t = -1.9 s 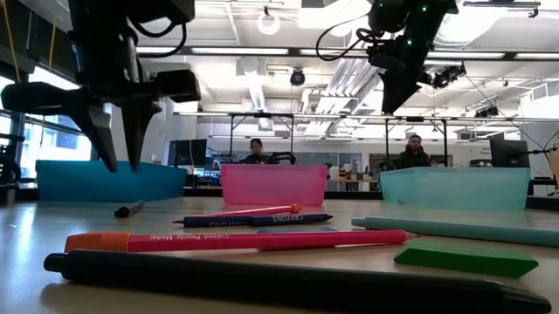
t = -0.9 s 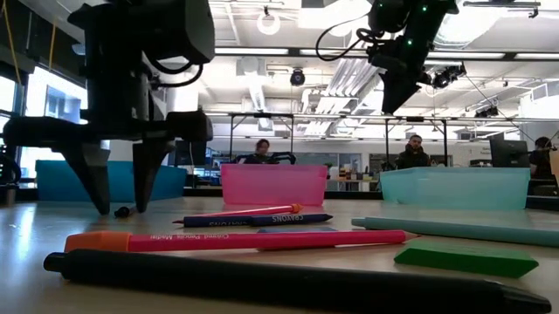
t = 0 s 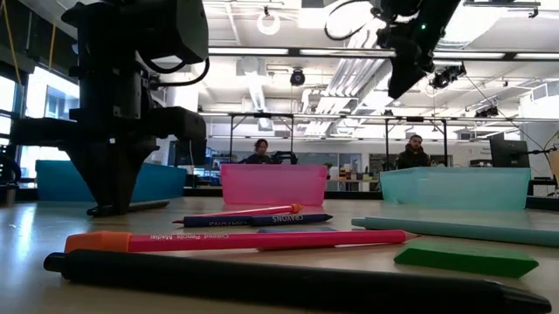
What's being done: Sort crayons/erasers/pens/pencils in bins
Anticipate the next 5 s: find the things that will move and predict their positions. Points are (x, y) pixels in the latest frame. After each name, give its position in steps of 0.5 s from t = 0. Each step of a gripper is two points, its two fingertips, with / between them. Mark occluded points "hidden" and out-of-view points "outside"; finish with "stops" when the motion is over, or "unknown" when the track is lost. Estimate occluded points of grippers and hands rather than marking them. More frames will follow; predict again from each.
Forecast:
black pen: (128, 208) (188, 177) (263, 137) (298, 89) (326, 40) (331, 22) (330, 20) (372, 33) (461, 59) (507, 69) hidden
robot's left gripper: (114, 221)/(119, 221) (176, 184)/(180, 183) (259, 145)/(261, 143) (308, 97)/(309, 95) (326, 52)/(326, 49) (329, 33)/(330, 30) (329, 35)/(329, 33) (322, 65)/(324, 55) (287, 92)/(290, 81) (273, 86)/(275, 78) (268, 92)/(270, 83)
robot's right gripper: (389, 97)/(393, 98) (381, 65)/(380, 75) (377, 55)/(376, 66) (381, 41)/(379, 56) (350, 14)/(348, 29) outside/(328, 11) (327, 3)/(327, 5) (340, 21)/(341, 22) (423, 47)/(423, 48) (499, 42)/(499, 44) outside

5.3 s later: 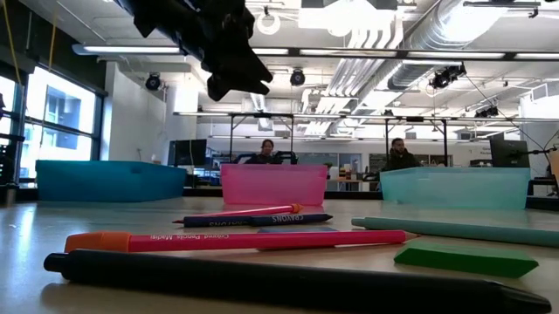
pink pencil with orange cap: (241, 213) (241, 213) (241, 213) (241, 213) (241, 213) (241, 213) (241, 213) (241, 213) (241, 213) (233, 214) (226, 213)
robot's left gripper: (268, 92)/(271, 82) (260, 97)/(265, 86) (262, 80)/(267, 68) (256, 84)/(262, 74) (254, 65)/(262, 55) (263, 105)/(273, 95) (270, 136)/(282, 128) (292, 170)/(307, 164) (293, 191)/(308, 187) (287, 217)/(301, 217) (287, 221)/(288, 221)

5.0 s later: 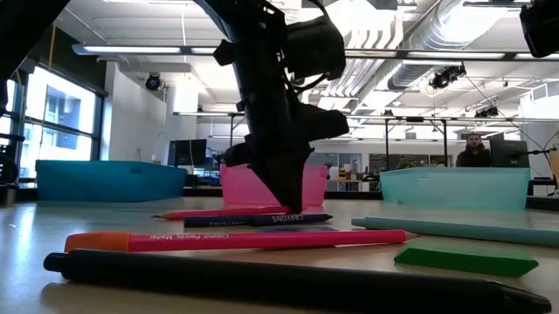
pink pencil with orange cap: (226, 213) (210, 132) (187, 61) (157, 80) (141, 115) (131, 137) (128, 147) (130, 160) hidden hidden hidden
robot's left gripper: (287, 221)/(288, 221) (272, 151)/(273, 151) (238, 46)/(238, 45) (186, 72)/(186, 72) (177, 101)/(177, 101) (161, 141)/(162, 141) (161, 141)/(161, 141) (162, 163)/(162, 163) (166, 168)/(167, 169) (165, 166)/(174, 167) (174, 138)/(183, 138)
robot's right gripper: outside outside outside (520, 103)/(530, 117) (449, 96)/(459, 110) (427, 97)/(438, 111) (415, 104)/(425, 115) (409, 103)/(419, 114) (401, 94)/(410, 107) (368, 56)/(375, 71) (352, 13)/(355, 28)

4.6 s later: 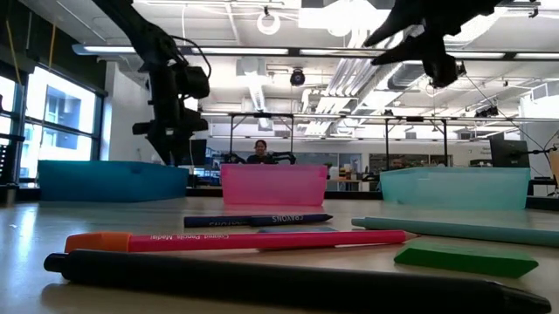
light teal pen: (459, 230) (459, 230) (459, 230) (459, 230) (459, 230) (459, 230) (459, 230) (459, 230) (459, 230) (461, 232) (465, 199)
robot's left gripper: (169, 163)/(178, 163) (176, 129)/(185, 128) (199, 109)/(206, 103) (207, 106)/(215, 96) (188, 111)/(198, 102) (166, 118)/(175, 110) (166, 118)/(173, 111) (167, 118)/(174, 111) (167, 118)/(174, 111) (163, 104)/(169, 96) (159, 95)/(163, 86)
robot's right gripper: (365, 49)/(370, 64) (353, 17)/(358, 32) (406, 84)/(412, 96) (443, 107)/(445, 122) (416, 59)/(417, 76) (392, 132)/(395, 138) (383, 184)/(390, 185) (375, 203)/(385, 202) (391, 237)/(401, 232) (408, 248)/(410, 247) (414, 207)/(415, 207)

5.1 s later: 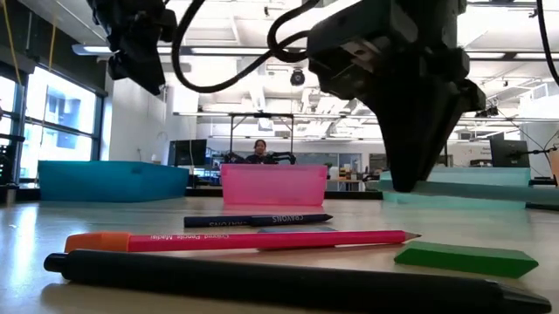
light teal pen: (466, 191) (466, 117) (487, 56) (512, 20) hidden hidden hidden hidden hidden hidden hidden
robot's left gripper: (159, 94)/(163, 86) (163, 93)/(165, 85) (174, 86)/(178, 75) (209, 50)/(212, 31) (237, 22)/outside (250, 18)/outside (239, 83)/(245, 65) (218, 168)/(225, 161) (211, 203)/(217, 201) (215, 206)/(220, 205) (217, 214)/(222, 214)
robot's right gripper: (409, 192)/(410, 192) (393, 119)/(395, 119) (433, 59)/(435, 60) (492, 24)/(493, 25) outside outside outside outside outside outside outside

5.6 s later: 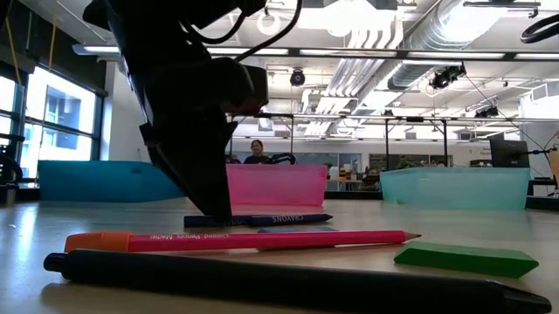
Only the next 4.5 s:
dark blue crayon: (230, 222) (255, 182) (280, 142) (295, 118) hidden hidden hidden hidden hidden (355, 12)
robot's left gripper: (214, 234)/(220, 237) (211, 237)/(212, 237) (233, 192)/(233, 192) (329, 74)/(329, 74) outside outside outside outside outside (347, 39)/(351, 21)
robot's right gripper: outside outside outside outside outside outside outside outside outside (350, 7)/(351, 8)

